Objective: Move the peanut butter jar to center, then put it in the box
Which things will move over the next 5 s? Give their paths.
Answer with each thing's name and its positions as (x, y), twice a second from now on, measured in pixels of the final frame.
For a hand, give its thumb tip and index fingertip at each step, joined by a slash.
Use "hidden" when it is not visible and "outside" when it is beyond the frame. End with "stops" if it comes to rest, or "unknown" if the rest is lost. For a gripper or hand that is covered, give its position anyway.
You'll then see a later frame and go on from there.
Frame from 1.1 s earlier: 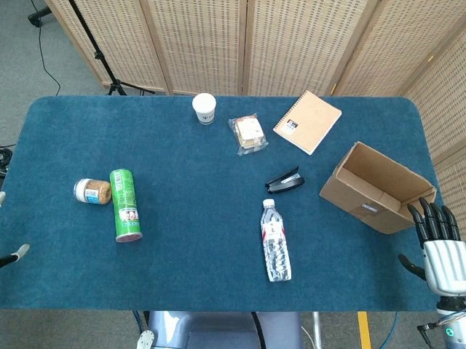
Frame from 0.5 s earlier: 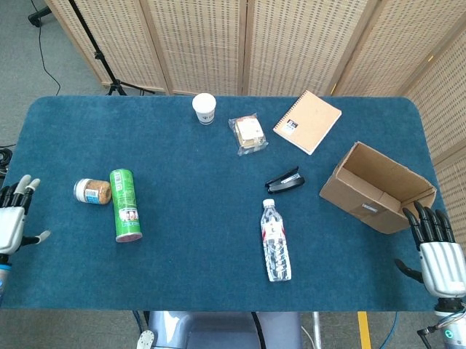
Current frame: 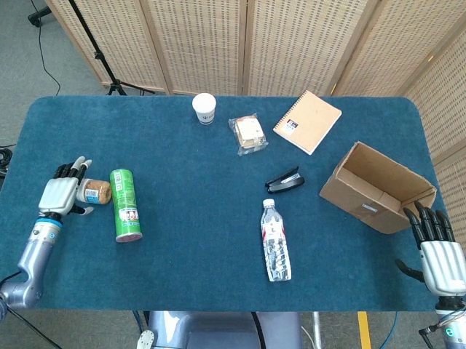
peanut butter jar: (92, 191) (94, 192) (79, 176) (186, 211) (229, 241) (238, 245) (234, 246) (234, 246) (234, 246) (234, 246) hidden
left robot hand: (92, 209)/(90, 161) (96, 207)/(95, 177) (82, 193)/(80, 159) (175, 223)/(196, 195) (218, 252)/(243, 230) (221, 251)/(257, 216) (154, 215)/(175, 169) (33, 236)/(11, 178) (23, 243)/(0, 188) (21, 243)/(0, 189) (20, 243)/(0, 189)
right robot hand: (396, 260)/(405, 209) (395, 262)/(403, 209) (393, 264)/(400, 212) (402, 259)/(417, 207) (403, 259)/(417, 207) (403, 260)/(417, 207) (399, 260)/(411, 208) (358, 264)/(342, 218) (275, 261)/(259, 233) (243, 253)/(234, 228) (226, 257)/(214, 235)

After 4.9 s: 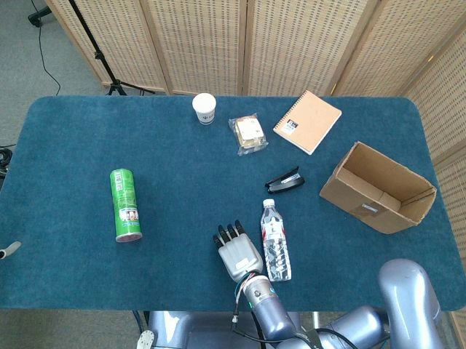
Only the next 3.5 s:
peanut butter jar: hidden hidden hidden (224, 231) (275, 188) (360, 152) (376, 174) (362, 193)
left robot hand: (20, 243)/(0, 189) (19, 242)/(0, 189) (20, 242)/(0, 188) (21, 242)/(0, 188) (24, 242)/(2, 186) (27, 242)/(6, 183) (30, 244)/(11, 184) (31, 244)/(12, 184)
right robot hand: (226, 257)/(215, 236) (225, 255)/(213, 230) (223, 253)/(209, 231) (217, 243)/(202, 220) (266, 197)/(255, 171) (352, 159)/(347, 131) (372, 177)/(367, 148) (374, 178)/(371, 137)

